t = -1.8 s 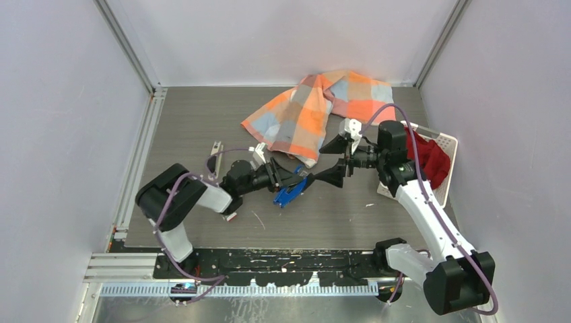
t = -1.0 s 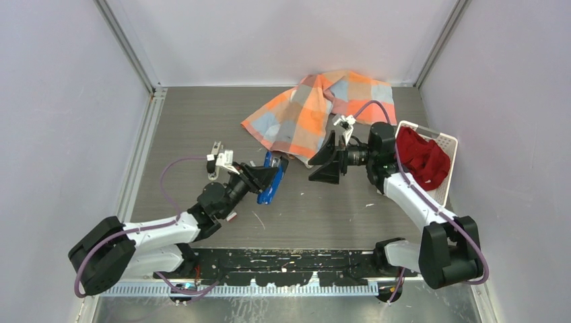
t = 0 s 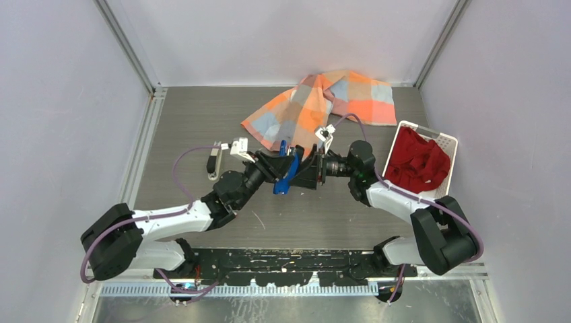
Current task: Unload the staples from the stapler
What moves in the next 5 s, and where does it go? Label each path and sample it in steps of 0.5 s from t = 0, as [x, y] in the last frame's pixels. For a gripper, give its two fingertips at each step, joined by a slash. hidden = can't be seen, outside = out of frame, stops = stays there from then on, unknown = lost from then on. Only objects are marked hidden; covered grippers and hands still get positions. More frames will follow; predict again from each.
blue stapler: [287, 167] [293, 162] [294, 164] [317, 153] [340, 141] [348, 139] stops
robot's left gripper: [286, 155]/[292, 155] [294, 149]/[299, 149] [293, 150]/[304, 151] [269, 151]/[286, 153] [242, 178]/[266, 186] [231, 182]/[256, 190] [228, 182]/[253, 189] [220, 174]/[247, 181] [207, 164]/[236, 171] [202, 151]/[227, 153] [209, 158]/[222, 159]
robot's right gripper: [288, 181]/[289, 174] [290, 174]/[290, 171] [293, 172]/[293, 169] [308, 161]/[309, 160] [341, 149]/[347, 147] [350, 144]/[355, 142] [347, 147]/[356, 143] [338, 132]/[350, 123] [318, 162]/[321, 151] [317, 159]/[320, 147] [317, 159]/[320, 146]

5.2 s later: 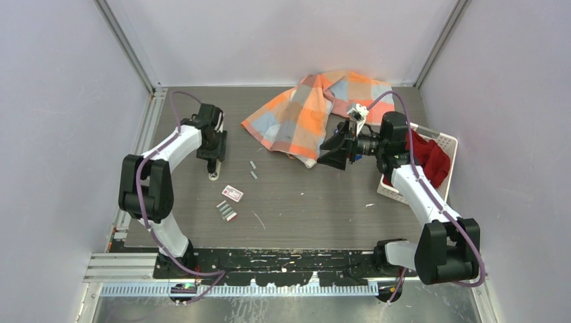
beige and black stapler: [214, 161] [215, 157] [216, 154] [223, 149] [259, 150] [288, 147] [305, 146] [312, 149] [311, 151] stops
robot's left gripper: [209, 159]/[221, 160] [211, 161]/[217, 161] [208, 156]/[214, 156] [214, 148]/[221, 148] [251, 148]/[256, 150] [276, 145]/[279, 148] [291, 146]/[293, 150] [296, 149]/[297, 154] [297, 152]/[298, 157] [297, 158]/[298, 165] [297, 164]/[299, 172]
robot's right gripper: [317, 159]/[320, 146] [318, 159]/[320, 146] [317, 159]/[320, 146] [317, 160]/[320, 147] [308, 175]/[311, 157] [302, 172]/[305, 154] [299, 170]/[300, 152] [301, 168]/[301, 154] [300, 169]/[300, 160] stops

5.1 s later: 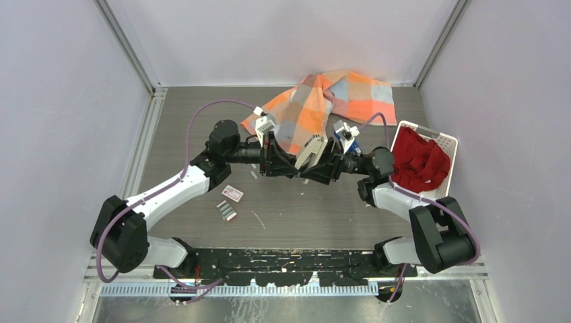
beige and black stapler: [310, 154] [296, 162] [290, 165] [291, 165] [298, 166] [304, 167] [284, 159] [242, 152] [208, 148] [193, 150] [184, 154]
robot's left gripper: [298, 167]/[299, 171] [284, 166]/[285, 172] [271, 172]/[273, 178] [270, 169]/[271, 175] [279, 174]/[281, 180] [298, 178]/[301, 183] [283, 176]/[287, 180] [236, 165]/[241, 164] [210, 158]/[213, 154] [192, 153]/[196, 148] [185, 158]/[188, 153]
robot's right gripper: [300, 172]/[299, 164] [300, 171]/[301, 162] [318, 176]/[319, 167] [321, 173]/[322, 163] [311, 177]/[312, 168] [304, 184]/[302, 172] [306, 190]/[303, 170] [307, 188]/[305, 168] stops

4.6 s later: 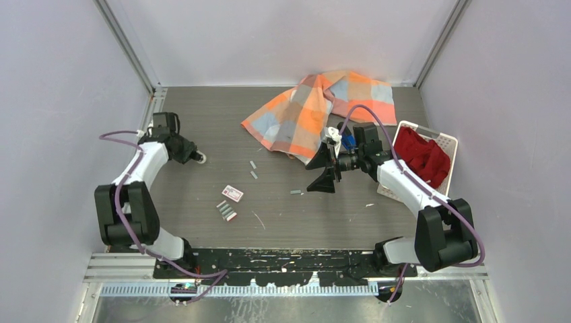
small tray of staples: [227, 211] [227, 211] [227, 211] [227, 211] [227, 211] [227, 211] [227, 211] [227, 211] [229, 215] [232, 221] [233, 221]
robot's left gripper: [190, 156]/[194, 151] [182, 161]/[188, 152] [177, 168]/[188, 151] [213, 182]/[221, 171] [219, 189]/[226, 180] [221, 194]/[232, 189] [211, 196]/[221, 192] [216, 201]/[219, 200] [219, 206]/[222, 205] [223, 209]/[228, 207] [224, 212]/[229, 209]

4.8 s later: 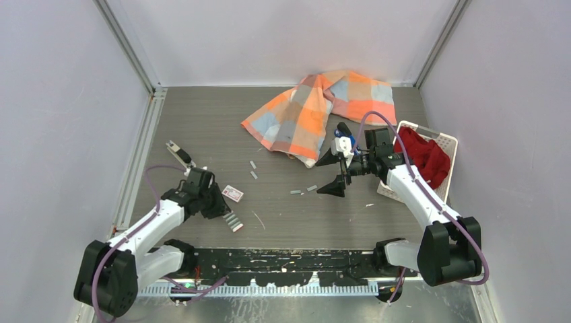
small tray of staples: [233, 221] [233, 221] [233, 221] [233, 221] [233, 221] [232, 220] [232, 219] [233, 218] [239, 217] [252, 214] [260, 212]
robot's left gripper: [225, 213]/[230, 210] [221, 210]/[228, 206] [219, 213]/[221, 212] [220, 225]/[220, 224] [232, 230]/[232, 230] [245, 224]/[245, 224] [234, 221]/[246, 217] [214, 230]/[231, 223] [224, 224]/[236, 218] [243, 216]/[251, 212] [253, 214]/[261, 210]
robot's right gripper: [317, 190]/[315, 164] [317, 190]/[315, 164] [317, 190]/[315, 164] [317, 190]/[315, 164] [317, 190]/[315, 164] [317, 190]/[315, 164] [317, 190]/[315, 165] [317, 191]/[315, 165] [317, 191]/[315, 165] [317, 192]/[315, 166] [297, 215]/[290, 189]

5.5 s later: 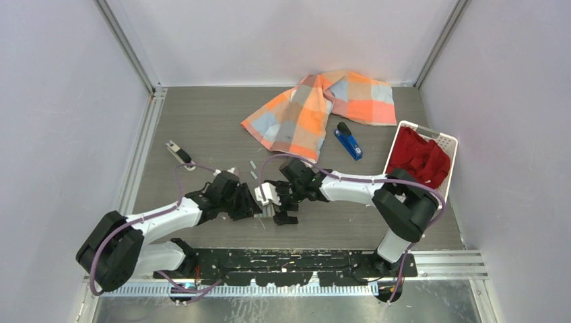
robot's left gripper: [253, 214]/[261, 211] [250, 217]/[258, 213] [248, 217]/[257, 214] [248, 218]/[256, 215] [248, 217]/[256, 214] [245, 215]/[252, 212] [245, 217]/[249, 216] [247, 217]/[251, 216] [240, 211]/[254, 209] stops
robot's right gripper: [278, 223]/[272, 199] [272, 218]/[268, 197] [272, 219]/[268, 201] [271, 215]/[269, 204] [271, 217]/[268, 201] [272, 207]/[272, 196] [275, 207]/[275, 200] [273, 209]/[273, 201] [270, 211]/[273, 197] [265, 211]/[276, 194] [265, 207]/[273, 196]

